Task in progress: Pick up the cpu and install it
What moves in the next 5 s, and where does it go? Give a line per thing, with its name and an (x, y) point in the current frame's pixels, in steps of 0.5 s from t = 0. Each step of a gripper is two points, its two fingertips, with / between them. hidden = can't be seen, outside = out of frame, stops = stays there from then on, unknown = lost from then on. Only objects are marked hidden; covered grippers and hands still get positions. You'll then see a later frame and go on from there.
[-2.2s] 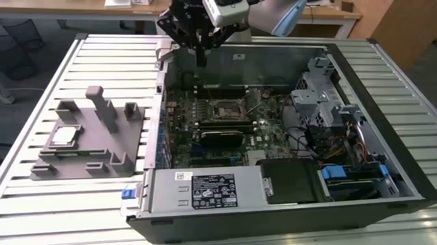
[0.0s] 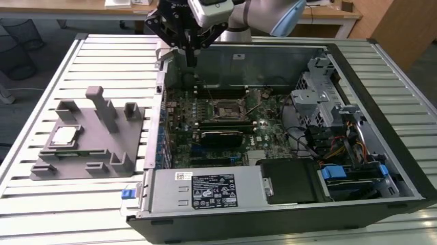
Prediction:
gripper: (192, 69)/(191, 69) (188, 69)/(188, 69) (185, 69)/(184, 69) (180, 69)/(179, 69) (172, 69)/(171, 69) (164, 70)/(163, 69) (156, 70)/(155, 70) (148, 70)/(147, 70) (140, 70)/(139, 70) (134, 70)/(133, 70) (128, 70)/(127, 70)

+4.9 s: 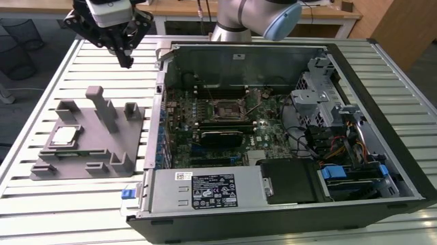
gripper: (129, 70)/(128, 70) (123, 70)/(122, 70) (116, 70)/(115, 70) (110, 73)/(109, 73) (104, 76)/(103, 76) (94, 78)/(93, 78) (80, 79)/(80, 79) (67, 79)/(66, 79) (55, 80)/(54, 80) (53, 80)/(53, 80) (49, 80)/(48, 80)

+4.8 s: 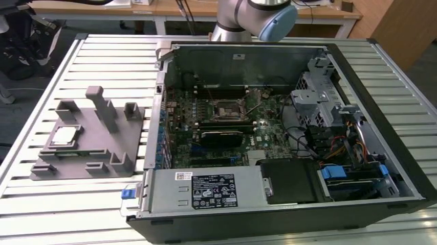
gripper: (51, 80)/(50, 80) (44, 80)/(43, 80) (39, 81)/(38, 81) (33, 81)/(32, 81) (28, 81)/(27, 81) (23, 81)/(22, 81) (19, 81)/(18, 81) (16, 82)/(15, 82) (16, 83)/(15, 83) (18, 86)/(17, 86) (20, 88)/(15, 88)

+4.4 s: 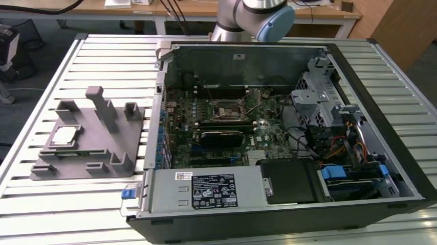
gripper: (17, 85)/(17, 85) (19, 88)/(15, 88) (25, 90)/(12, 90) (31, 92)/(10, 92) (34, 94)/(9, 95) (36, 97)/(12, 97) (38, 99)/(14, 99) (40, 101)/(16, 102) (42, 104)/(18, 104) (43, 105)/(19, 106) (44, 107)/(21, 107)

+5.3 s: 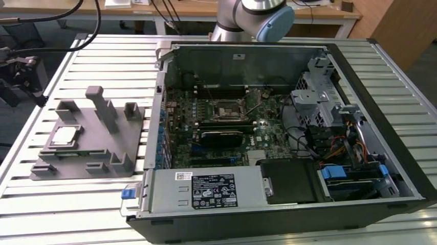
gripper: (45, 107)/(22, 108) (48, 110)/(25, 111) (51, 113)/(28, 114) (54, 115)/(29, 116) (59, 117)/(27, 118) (61, 120)/(30, 120) (63, 122)/(33, 123) (65, 125)/(36, 125) (66, 126)/(37, 126) (68, 126)/(39, 127) (70, 128)/(42, 128)

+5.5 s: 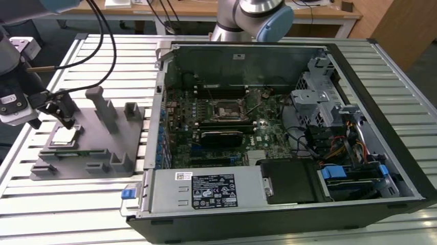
gripper: (71, 129)/(43, 130) (73, 131)/(45, 131) (74, 132)/(46, 133) (75, 133)/(48, 134) (76, 134)/(49, 135) (77, 135)/(50, 136) (78, 136)/(51, 136) (79, 137)/(53, 137) (80, 137)/(54, 138) (78, 138)/(57, 139) (77, 138)/(58, 139)

